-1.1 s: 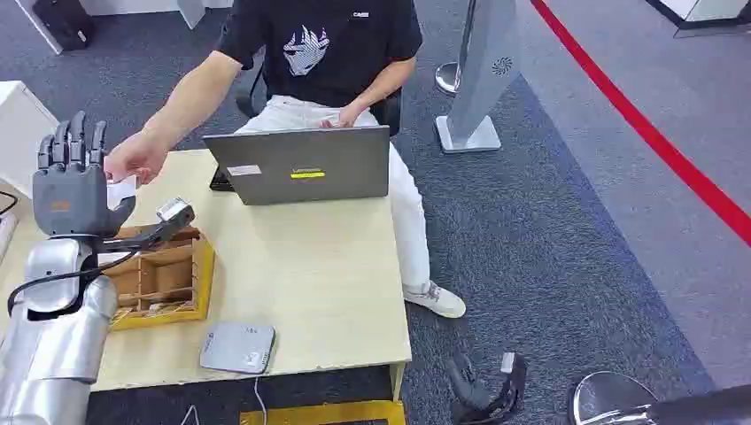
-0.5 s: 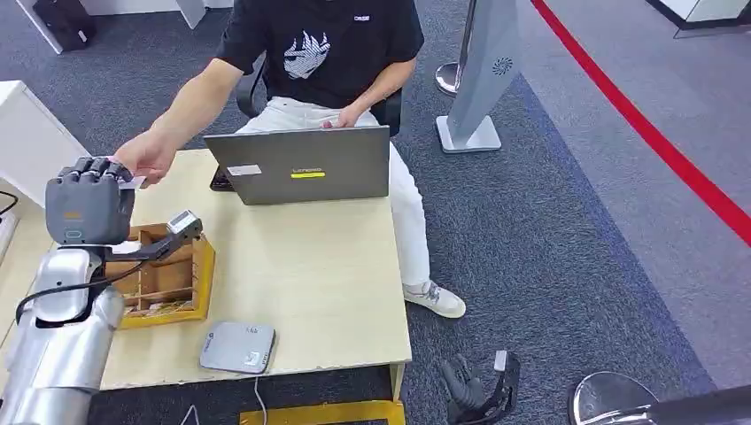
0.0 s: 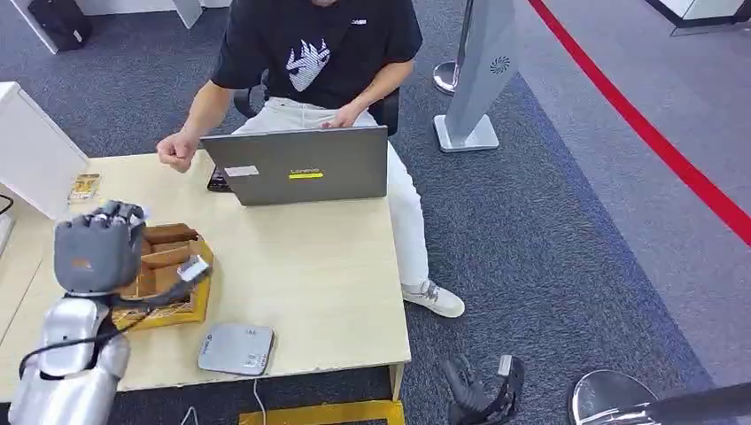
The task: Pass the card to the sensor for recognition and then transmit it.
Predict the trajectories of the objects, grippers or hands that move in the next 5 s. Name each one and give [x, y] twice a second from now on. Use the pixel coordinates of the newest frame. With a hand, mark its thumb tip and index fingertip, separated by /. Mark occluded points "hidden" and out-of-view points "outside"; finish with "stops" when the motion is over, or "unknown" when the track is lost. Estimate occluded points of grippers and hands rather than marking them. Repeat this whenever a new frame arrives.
white ID card: [131, 218] [258, 355] [261, 367] [241, 356] [235, 357] [202, 297] [169, 222] [144, 163] [149, 164] [160, 180] [165, 186]
left robot hand: [138, 229]/[138, 212] [257, 364]/[262, 350] [259, 376]/[266, 362] [241, 362]/[246, 348] [235, 365]/[237, 350] [202, 305]/[204, 292] [172, 231]/[170, 214] [151, 173]/[147, 150] [162, 222]/[162, 185] [182, 299]/[187, 245] [168, 331]/[173, 275]
right robot hand: [462, 357]/[447, 362] [478, 369]/[462, 373] [479, 372]/[464, 376] [481, 372]/[466, 376] [479, 373]/[464, 377] [476, 370]/[461, 375] [467, 364]/[451, 370] [457, 359]/[441, 367] [463, 362]/[447, 369] [473, 367]/[457, 373] [475, 368]/[460, 375]
human hand on the left: [183, 162]/[171, 162] [202, 163]/[194, 166] [196, 168]/[187, 170] [195, 167]/[184, 169] [195, 167]/[184, 169] [196, 167]/[185, 169] [175, 158]/[167, 156] [144, 148]/[139, 140] [148, 156]/[144, 153] [162, 170]/[156, 172] [165, 172]/[157, 178]

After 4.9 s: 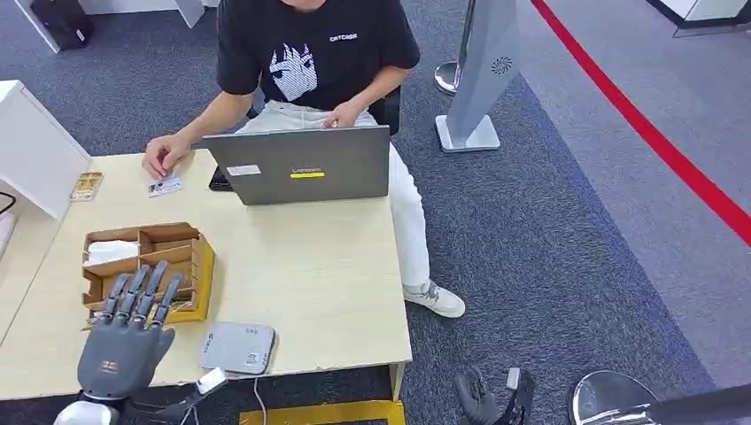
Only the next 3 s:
small yellow packet: [106, 319] hidden hidden hidden hidden hidden [130, 362]
left robot hand: [171, 331]/[180, 276] [144, 332]/[131, 269] [156, 331]/[135, 268] [159, 331]/[140, 268] [157, 325]/[144, 279] [140, 325]/[140, 309] [129, 319]/[131, 303]
human hand on the left: [164, 173]/[156, 178] [169, 168]/[163, 173] [207, 161]/[197, 166] [210, 160]/[199, 163] stops

